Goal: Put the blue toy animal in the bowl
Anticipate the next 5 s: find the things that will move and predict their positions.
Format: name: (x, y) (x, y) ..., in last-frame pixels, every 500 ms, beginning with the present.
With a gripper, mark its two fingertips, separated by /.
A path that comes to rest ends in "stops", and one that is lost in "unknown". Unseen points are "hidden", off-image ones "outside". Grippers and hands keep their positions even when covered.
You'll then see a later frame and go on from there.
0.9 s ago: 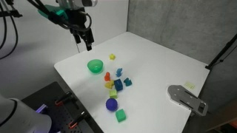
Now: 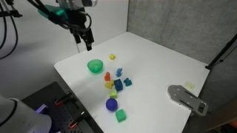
blue toy animal: (119, 72) (119, 72) (119, 72) (119, 72) (119, 72) (119, 72) (119, 72) (119, 72) (120, 72) (115, 64) (109, 55)
gripper: (89, 51)/(79, 44) (91, 50)/(81, 44) (103, 47)/(93, 41) (113, 48)/(104, 43) (119, 57)/(112, 52) (122, 65)/(115, 59) (122, 69)/(117, 64) (122, 72)/(117, 68) (121, 72)/(119, 70) (122, 63)/(120, 61) (112, 54)/(111, 53)

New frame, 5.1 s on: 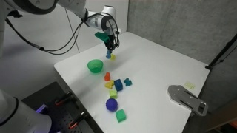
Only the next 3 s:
blue toy animal: (108, 54) (99, 55) (97, 65) (97, 70) (97, 69) stops
gripper: (111, 53)/(109, 52) (100, 53)/(98, 52) (97, 58)/(93, 55) (99, 58)/(92, 54) (105, 54)/(98, 49) (109, 45)/(102, 40) (111, 40)/(102, 35)

